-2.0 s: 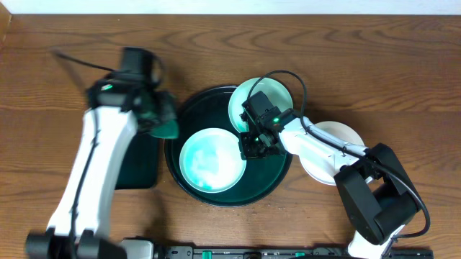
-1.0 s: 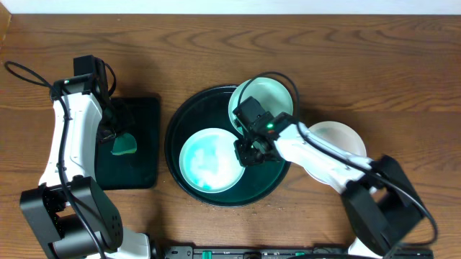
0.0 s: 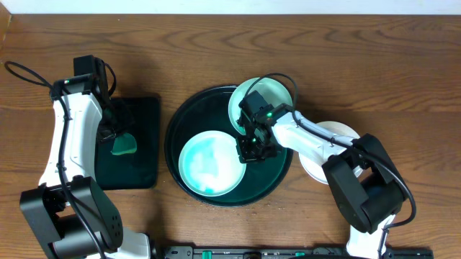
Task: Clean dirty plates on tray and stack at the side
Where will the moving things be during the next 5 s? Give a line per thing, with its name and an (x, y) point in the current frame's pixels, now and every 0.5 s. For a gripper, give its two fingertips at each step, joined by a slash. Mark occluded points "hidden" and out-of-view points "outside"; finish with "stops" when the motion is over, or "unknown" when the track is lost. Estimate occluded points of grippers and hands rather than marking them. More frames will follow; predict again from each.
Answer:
mint green plate: (212, 163) (217, 150) (222, 137) (221, 128) (208, 148) (263, 123) (294, 126) (313, 139) (333, 153) stops
robot's right gripper: (243, 160)/(243, 160) (248, 139)/(248, 139) (250, 129)/(250, 129) (246, 122)/(246, 122) (233, 135)/(233, 135) (297, 112)/(297, 112) (388, 142)/(388, 142) (368, 162)/(369, 163) (342, 122)/(355, 125) (287, 90)/(299, 88) (283, 100)/(284, 99)

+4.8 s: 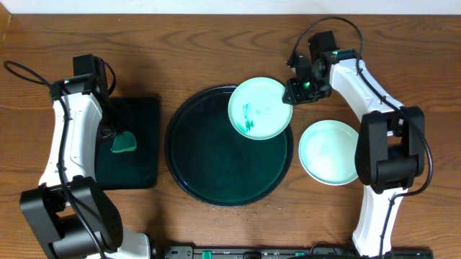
green sponge: (124, 137) (124, 137) (128, 136) (164, 134) (206, 134) (217, 139) (223, 138) (214, 140) (224, 133) (189, 130) (143, 134)
mint green plate: (260, 108) (248, 115) (227, 132) (223, 134) stops
robot's left gripper: (119, 130)/(120, 129) (119, 130)/(120, 129) (121, 128)/(123, 128) (170, 114)/(172, 114) (208, 130)/(210, 130) (223, 135)/(224, 134) (224, 131)/(225, 131) (211, 136)/(212, 136) (232, 122)/(234, 122) (182, 122)/(183, 122) (138, 126)/(140, 126)
robot's right gripper: (284, 100)/(292, 99) (275, 104)/(275, 104) (256, 125)/(256, 125) (253, 132)/(253, 132) stops

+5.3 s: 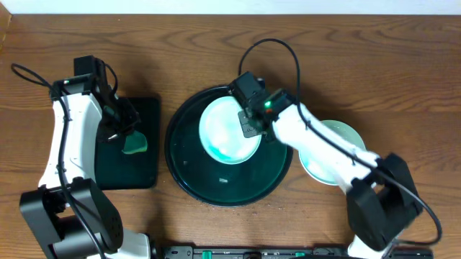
mint green plate: (230, 130) (243, 107) (245, 102) (241, 113) (249, 113) (318, 120) (335, 148) (333, 152) stops
robot's left gripper: (130, 131)/(131, 130) (131, 131)/(132, 130) (131, 131)/(132, 130) (131, 130)/(132, 130) (131, 130)/(132, 129) (130, 130)/(132, 129) (130, 130)/(132, 129) (130, 129)/(132, 129) (131, 126)/(132, 126) (124, 138)/(145, 132) (104, 116)/(130, 109)
robot's right gripper: (261, 119)/(261, 119) (268, 109)/(268, 109) (272, 101)/(272, 101) (267, 106)/(267, 106) (285, 107)/(285, 107) (354, 128)/(354, 128) (368, 160)/(368, 160) (358, 157)/(366, 161) (334, 119)/(352, 123) (326, 120)/(346, 122) (335, 107)/(375, 109)

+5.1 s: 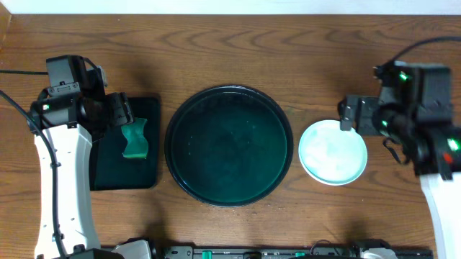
robot's left gripper: (103, 116)/(130, 109) (103, 116)/(130, 109) (103, 116)/(130, 109) (103, 116)/(130, 109) (103, 116)/(130, 109) (103, 116)/(130, 109) (103, 116)/(130, 109) (101, 114)/(129, 107) (107, 105)/(139, 103) (119, 138)/(148, 136) (123, 149)/(151, 146)
robot's right gripper: (341, 106)/(385, 108) (354, 112)/(401, 113) (362, 101)/(413, 100) (360, 137)/(405, 139) (350, 141)/(392, 143) (344, 146)/(383, 147) stops

